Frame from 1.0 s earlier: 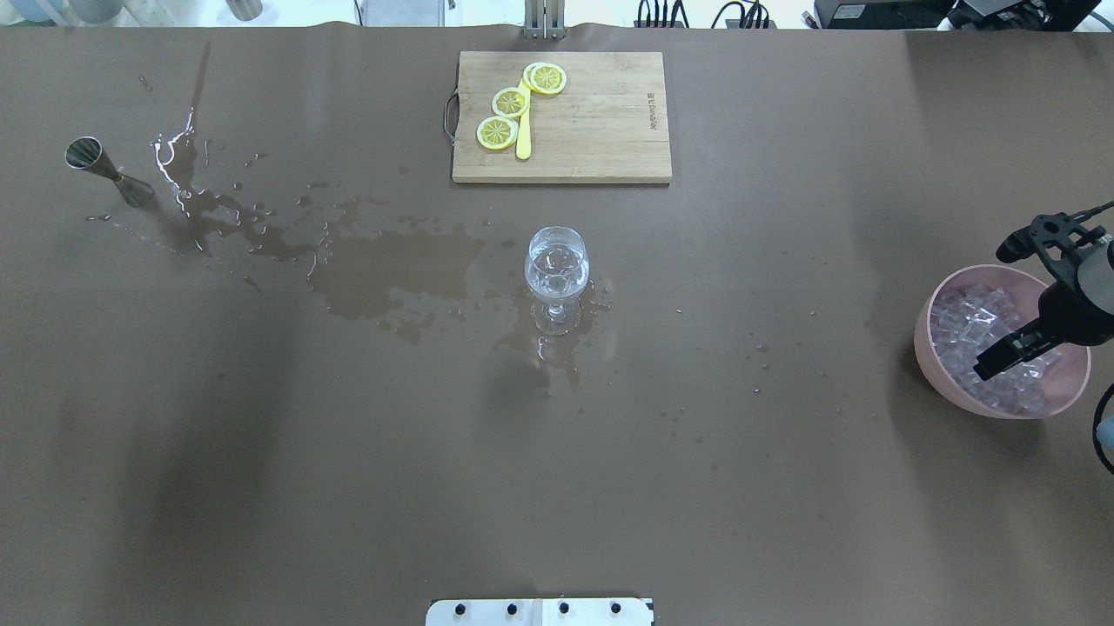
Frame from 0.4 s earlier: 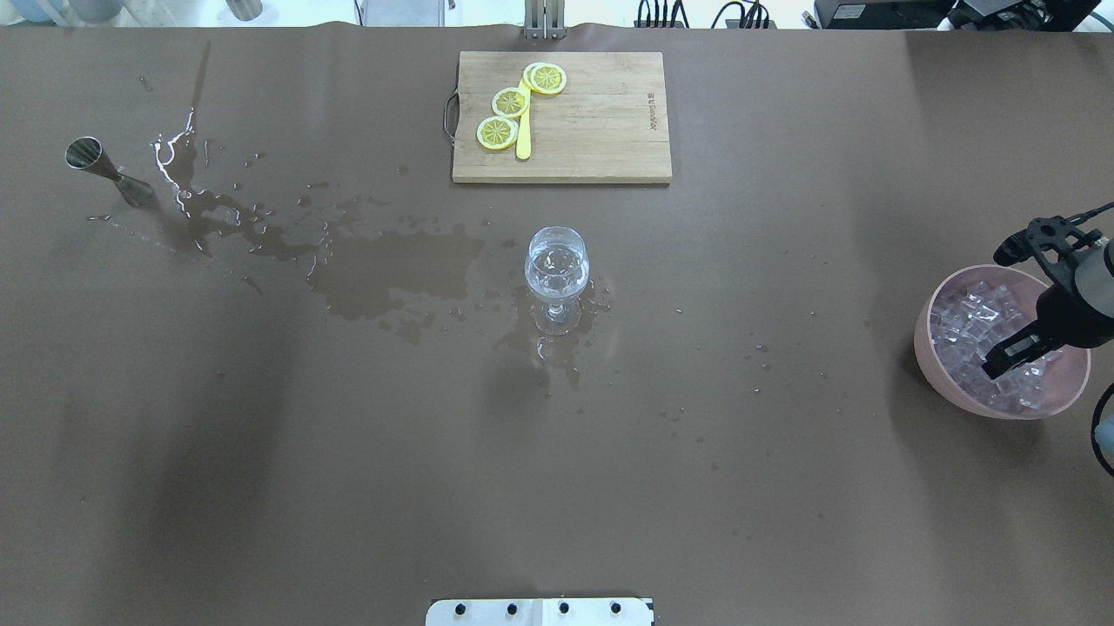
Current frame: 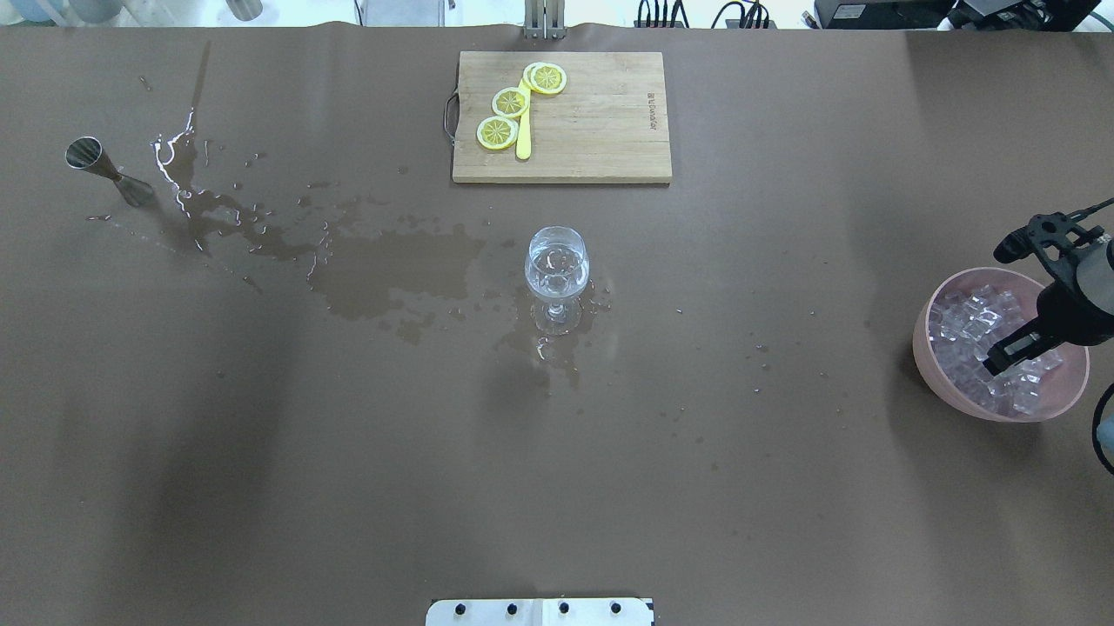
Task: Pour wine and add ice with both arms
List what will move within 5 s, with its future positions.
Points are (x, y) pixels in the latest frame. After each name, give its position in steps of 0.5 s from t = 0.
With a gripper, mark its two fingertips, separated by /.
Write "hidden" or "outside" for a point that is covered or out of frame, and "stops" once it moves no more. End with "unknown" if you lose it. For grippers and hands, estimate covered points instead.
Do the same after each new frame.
clear ice cube: (990, 369) (984, 352) (950, 299) (793, 232) (618, 193) (562, 199) (550, 217) (558, 235) (557, 259) (557, 271) (557, 271)
robot's right gripper: (1000, 366)/(1015, 359) (999, 358)/(1014, 350) (952, 290)/(968, 284) (785, 215)/(805, 213) (598, 188)/(620, 189) (530, 198)/(552, 200) (544, 212)/(566, 214) (547, 224)/(570, 226) (525, 217)/(598, 223) (676, 157)/(753, 161) (954, 131)/(1024, 119)

